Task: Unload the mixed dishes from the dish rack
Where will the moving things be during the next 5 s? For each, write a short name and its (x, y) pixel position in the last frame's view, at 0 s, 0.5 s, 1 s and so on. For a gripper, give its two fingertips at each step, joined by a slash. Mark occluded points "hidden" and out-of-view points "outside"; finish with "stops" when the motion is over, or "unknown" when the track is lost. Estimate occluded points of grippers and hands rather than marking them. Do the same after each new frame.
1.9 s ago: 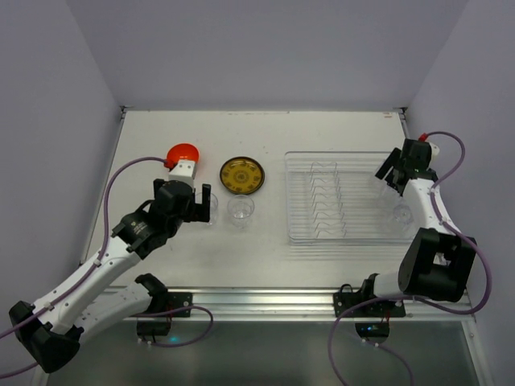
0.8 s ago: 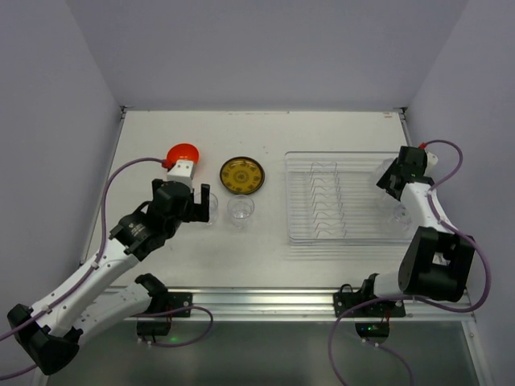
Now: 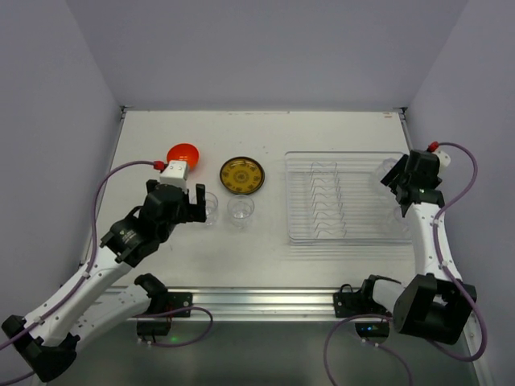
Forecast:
clear drinking glass: (387, 187) (364, 177) (337, 177) (317, 186) (316, 189) (293, 188) (239, 224) (230, 240) (240, 242) stops
robot's left gripper: (173, 198)/(204, 201) (194, 188)/(222, 193) (272, 180)/(286, 189) (306, 192)/(311, 201) (314, 200)/(314, 203) (310, 199)/(311, 200) (245, 234)/(245, 235) (236, 254)/(236, 255) (242, 247)/(253, 258) (251, 224)/(274, 245) (170, 169)/(204, 169)
robot's right gripper: (392, 180)/(410, 193) (382, 173)/(401, 184) (341, 177)/(347, 181) (328, 184)/(328, 181) (327, 189)/(328, 184) (338, 170)/(353, 173) (358, 183)/(384, 195) (357, 187)/(384, 197) (357, 188)/(384, 197) (356, 186)/(383, 197) (376, 176)/(399, 195)

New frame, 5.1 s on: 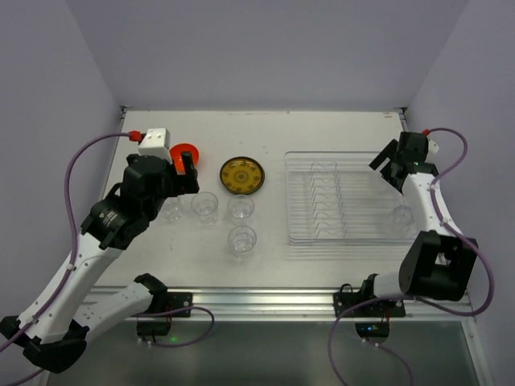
clear drinking glass: (388, 172) (388, 172) (388, 172) (388, 172) (382, 170) (354, 162) (333, 174) (325, 183) (275, 177) (207, 217) (201, 238)
robot's left gripper: (163, 172)/(197, 171) (169, 188)/(201, 189) (172, 186)/(203, 188) (173, 186)/(204, 189) (174, 186)/(205, 189) (244, 175)/(262, 186) (293, 178)/(305, 196) (325, 199)/(326, 202) (291, 189)/(292, 189) (204, 229)/(205, 229) (214, 248)/(215, 248)
robot's right gripper: (377, 168)/(400, 187) (379, 162)/(400, 178) (380, 167)/(397, 178) (380, 169)/(396, 180) (380, 166)/(395, 178) (355, 162)/(368, 170) (338, 180)/(345, 178) (335, 198)/(338, 190) (340, 184)/(355, 184) (349, 182)/(370, 189) (347, 183)/(369, 188)

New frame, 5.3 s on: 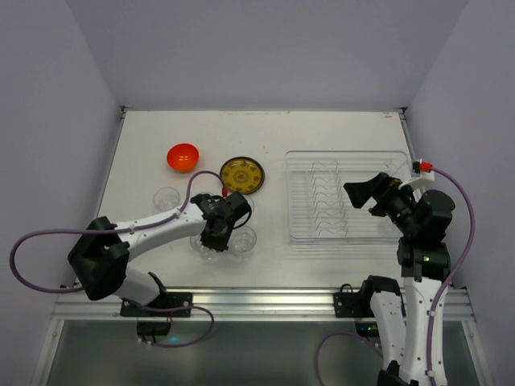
clear drinking glass: hidden hidden (399, 218) (399, 218) (399, 218) (399, 218) (397, 216) (389, 211) (372, 198) (347, 178) (335, 175)
robot's left gripper: (214, 248)/(218, 249) (205, 224)/(233, 233) (154, 176)/(187, 172) (139, 193)/(171, 185) (148, 193)/(180, 188) (150, 193)/(182, 188) (152, 191)/(183, 187) (151, 192)/(183, 188) (177, 176)/(205, 176) (258, 175)/(272, 187) (302, 178)/(310, 188)
robot's right gripper: (347, 184)/(369, 188) (353, 180)/(377, 188) (377, 185)/(399, 206) (395, 196)/(416, 221) (394, 202)/(413, 226) (394, 202)/(410, 221) (395, 202)/(410, 219) (388, 200)/(402, 217) (375, 190)/(388, 204) (354, 172)/(364, 179) (346, 173)/(352, 176)

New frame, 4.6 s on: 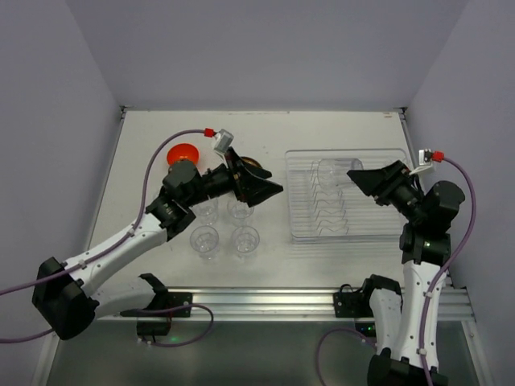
clear drinking glass: (340, 173) (334, 175) (305, 176) (241, 175) hidden (166, 230) (169, 231) stops
robot's left gripper: (271, 174)/(282, 187) (310, 181)/(317, 190) (327, 182)/(327, 183) (263, 170)/(264, 170) (171, 217)/(171, 217) (182, 227)/(182, 227) (183, 230)/(185, 229) (168, 216)/(190, 212) (150, 171)/(182, 167) (101, 184)/(138, 174) (88, 207)/(128, 200)
robot's right gripper: (351, 171)/(359, 177) (346, 174)/(351, 175) (344, 179)/(348, 179) (362, 168)/(381, 180) (362, 171)/(383, 182) (360, 171)/(381, 180) (358, 171)/(380, 180) (361, 171)/(384, 180) (339, 179)/(368, 181) (385, 194)/(421, 200) (394, 215)/(430, 220)

